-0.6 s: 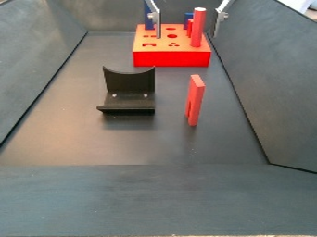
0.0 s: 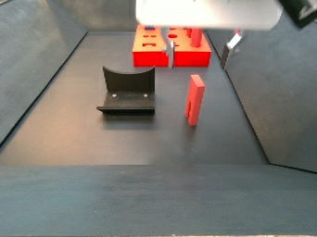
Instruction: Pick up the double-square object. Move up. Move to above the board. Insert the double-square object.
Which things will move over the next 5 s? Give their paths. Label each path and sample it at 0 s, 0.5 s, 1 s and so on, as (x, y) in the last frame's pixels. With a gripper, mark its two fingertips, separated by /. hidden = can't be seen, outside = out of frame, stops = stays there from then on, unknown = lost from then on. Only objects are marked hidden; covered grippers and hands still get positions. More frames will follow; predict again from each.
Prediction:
red double-square peg: (195, 100) (194, 100) (194, 100) (195, 98) (198, 85) (202, 65) (208, 42) (214, 16) (216, 6) hidden hidden
gripper: (174, 65)/(220, 66) (172, 88)/(213, 89) (184, 94)/(202, 95) (184, 93)/(201, 93) (187, 88)/(205, 89) (190, 66)/(210, 66) (198, 32)/(220, 33) outside outside outside outside

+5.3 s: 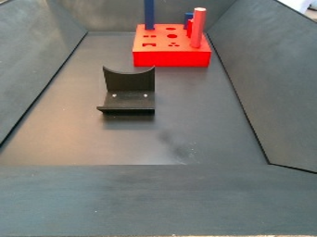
red double-square peg: hidden hidden hidden hidden (158, 1) (158, 2) (155, 3) (150, 6) (148, 9) (149, 16) (148, 23)
gripper: outside outside outside outside outside outside outside outside outside/(145, 0) (149, 9)/(148, 14) (147, 12)/(146, 17)

